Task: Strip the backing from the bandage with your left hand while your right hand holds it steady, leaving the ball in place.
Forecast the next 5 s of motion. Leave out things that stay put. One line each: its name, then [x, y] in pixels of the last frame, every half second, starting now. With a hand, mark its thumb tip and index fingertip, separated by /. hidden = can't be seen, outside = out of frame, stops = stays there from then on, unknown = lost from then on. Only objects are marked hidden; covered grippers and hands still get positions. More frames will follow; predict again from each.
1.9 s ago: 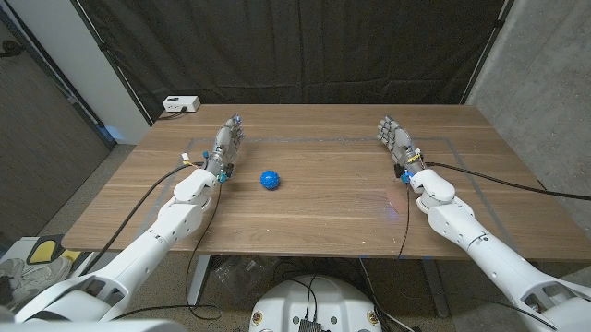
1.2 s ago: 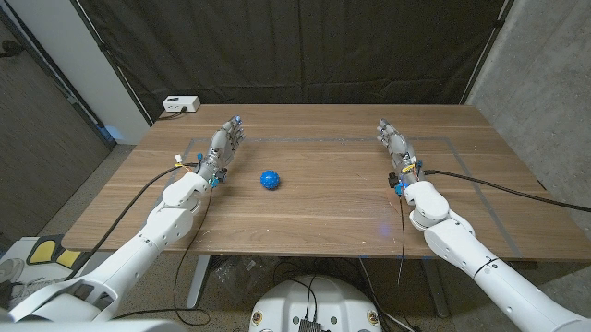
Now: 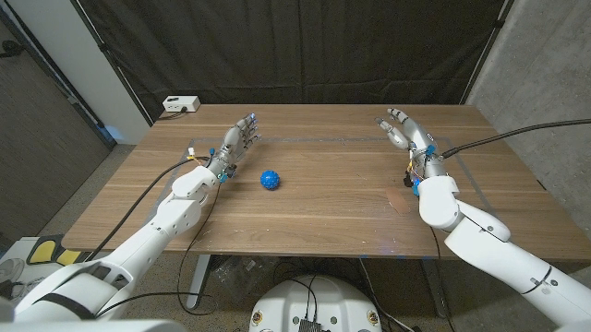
right robot hand: [376, 119]/[388, 110] [379, 125]/[394, 114] [382, 131]/[399, 119] [382, 141]/[400, 128] [383, 151]/[401, 138] [385, 159]/[403, 148] [387, 168]/[404, 157] [388, 176]/[404, 168] [387, 180]/[403, 173] [383, 182]/[400, 177] [379, 183]/[396, 180]

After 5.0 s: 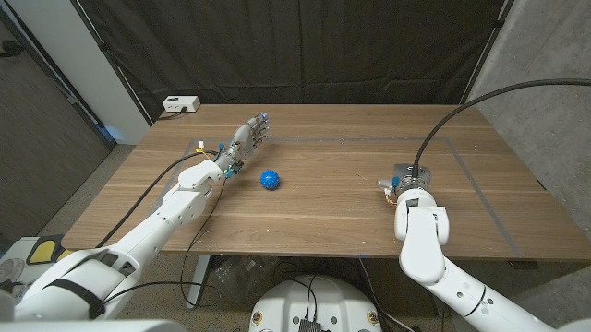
tan adhesive bandage: [397, 200] [397, 200] hidden hidden hidden hidden hidden [382, 201] [380, 198] stops
right robot hand: [379, 183]/[396, 180] [379, 186]/[394, 184] [381, 188]/[394, 187] [383, 190]/[395, 189] [385, 191]/[395, 190] [387, 192]/[395, 191] [389, 193]/[395, 192] [390, 195]/[394, 193] [389, 193]/[394, 190] stops

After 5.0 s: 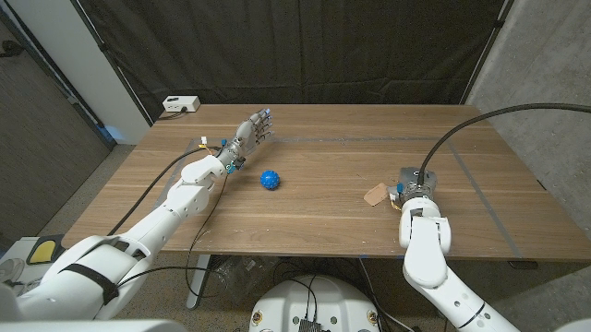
tan adhesive bandage: [377, 195] [376, 195] [376, 192] [376, 188] [376, 185] [374, 167] [370, 155] [366, 146] [361, 142] [357, 138] [353, 134]
left robot hand: [259, 116]/[269, 111] [258, 115]/[268, 111] [257, 115]/[268, 111] [257, 115]/[268, 111] [257, 115]/[268, 111] [260, 114]/[271, 108] [266, 114]/[277, 107] [274, 114]/[285, 106] [287, 114]/[297, 107] [300, 114]/[310, 107] [312, 114]/[322, 108]
right robot hand: [388, 191]/[392, 188] [380, 188]/[387, 186] [381, 186]/[387, 184] [382, 184]/[387, 181] [382, 183]/[387, 178] [380, 165]/[384, 161] [378, 155]/[381, 151] [376, 149]/[379, 145] [371, 145]/[375, 142] [367, 142]/[371, 139] [363, 139]/[367, 136]

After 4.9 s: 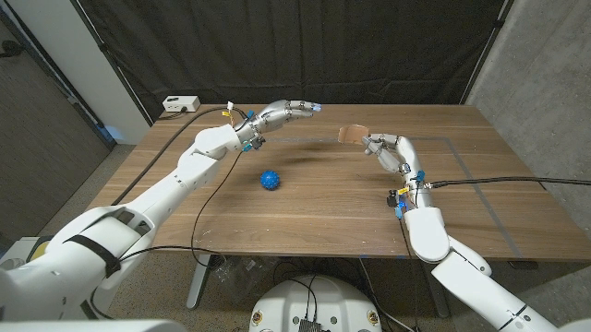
tan adhesive bandage: [354, 135] [353, 133] [351, 131] [351, 130] [352, 133] [354, 136] [356, 136] [359, 136] [365, 135] [367, 134] [369, 131]
left robot hand: [310, 113]/[319, 108] [320, 116]/[331, 107] [330, 118]/[342, 106] [337, 123]/[352, 110] [345, 130]/[359, 117] [351, 135]/[361, 123] [353, 136]/[360, 126] [354, 136]/[360, 126] [356, 137]/[358, 133] [355, 136]/[357, 133] [352, 133]/[355, 129]

